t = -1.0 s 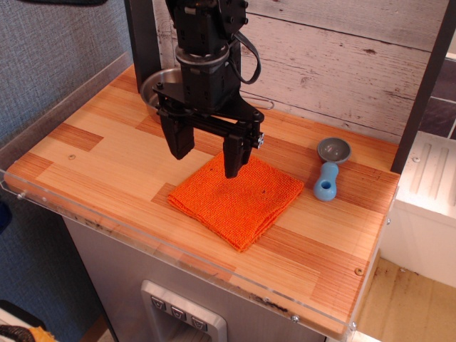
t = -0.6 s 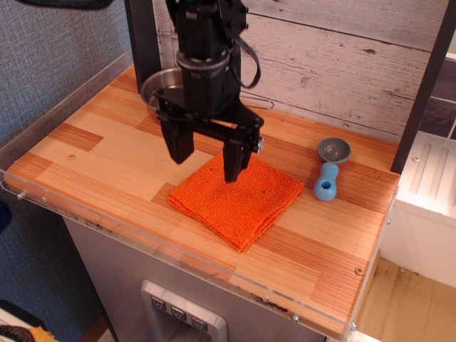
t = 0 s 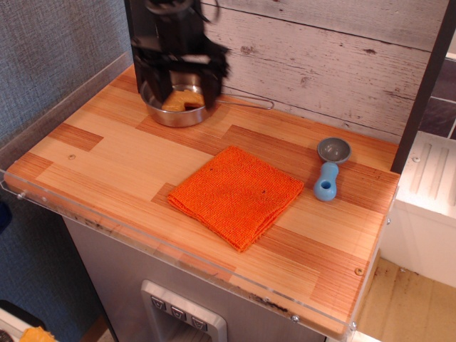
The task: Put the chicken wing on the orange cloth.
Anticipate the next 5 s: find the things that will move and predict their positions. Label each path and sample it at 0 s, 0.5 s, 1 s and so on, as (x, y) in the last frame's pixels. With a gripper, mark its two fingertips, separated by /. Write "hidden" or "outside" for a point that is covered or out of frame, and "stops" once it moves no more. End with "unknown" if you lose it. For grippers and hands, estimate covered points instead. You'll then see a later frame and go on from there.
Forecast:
black robot gripper: (162, 102)/(209, 109) (148, 92)/(191, 97) (155, 94)/(197, 99) (157, 101)/(200, 106) (157, 98)/(200, 104) (162, 102)/(197, 107) (171, 89)/(188, 91) (159, 88)/(184, 88) (147, 105)/(190, 104) (153, 116)/(191, 116) (156, 116)/(187, 117)

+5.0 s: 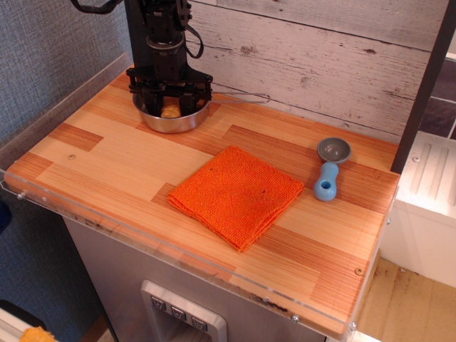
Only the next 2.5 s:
toy chicken wing: (179, 103) (208, 108) (250, 142) (227, 149) (222, 186) (222, 186)
black robot gripper: (156, 116)/(187, 117) (183, 124)/(216, 128) (222, 157)/(259, 167) (196, 156)/(236, 163) (174, 140)/(229, 146) (155, 127)/(211, 132)

